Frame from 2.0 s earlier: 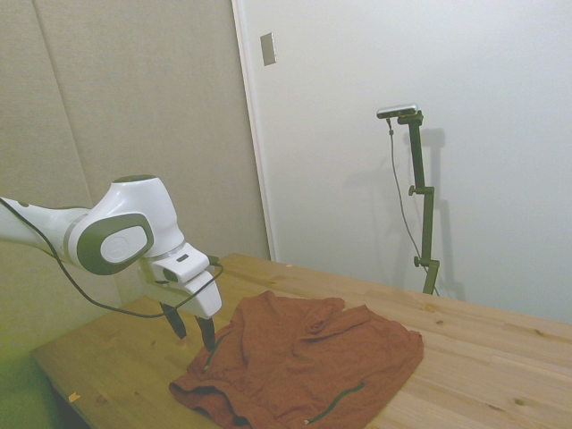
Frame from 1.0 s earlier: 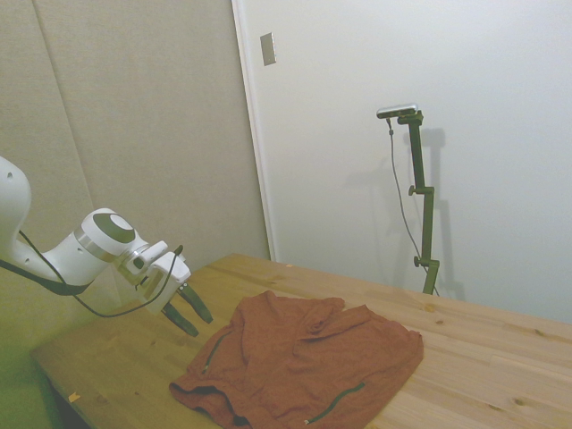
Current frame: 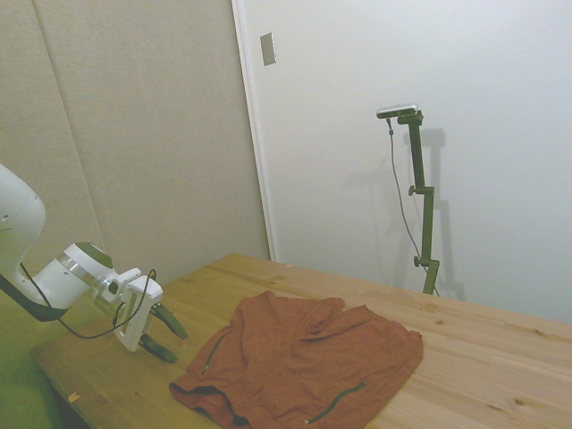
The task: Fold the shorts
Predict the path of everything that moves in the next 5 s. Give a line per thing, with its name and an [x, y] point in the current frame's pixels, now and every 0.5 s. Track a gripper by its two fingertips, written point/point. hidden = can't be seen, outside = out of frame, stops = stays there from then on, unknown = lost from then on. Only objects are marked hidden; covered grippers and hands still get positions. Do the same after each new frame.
rust-orange shorts: [301, 364] [303, 363] [304, 363] [304, 363] [303, 364] [306, 362] [312, 364] [325, 373] [327, 376] stops
gripper: [183, 334]/[173, 356] [199, 352]/[191, 376] [230, 354]/[220, 375] [224, 357]/[217, 369] [221, 360]/[218, 364] [228, 347]/[228, 347] [255, 314]/[255, 314] [301, 348]/[301, 348] [317, 397]/[317, 397] [309, 398]/[304, 399] outside

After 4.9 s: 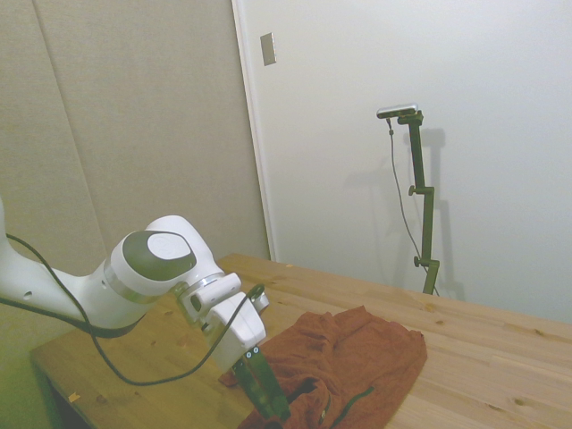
rust-orange shorts: [328, 378] [328, 378] [328, 378] [328, 378] [328, 378] [330, 378] [333, 377] [333, 377] [334, 376] [337, 376] [342, 376]
gripper: [285, 409]/[274, 412] outside [281, 352]/[262, 363] [252, 352]/[233, 368] [238, 363]/[218, 382] [268, 357]/[248, 378] [271, 346]/[252, 366] [263, 345]/[249, 358] [259, 353]/[255, 357] [268, 351]/[268, 351] [321, 321]/[321, 321]

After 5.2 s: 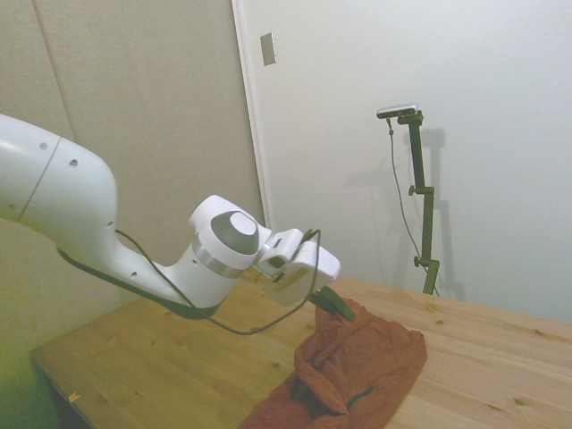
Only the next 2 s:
gripper: [351, 317]/[351, 317] [421, 304]/[421, 304] [450, 326]/[450, 326] [427, 314]/[416, 316] [299, 293]/[281, 296]

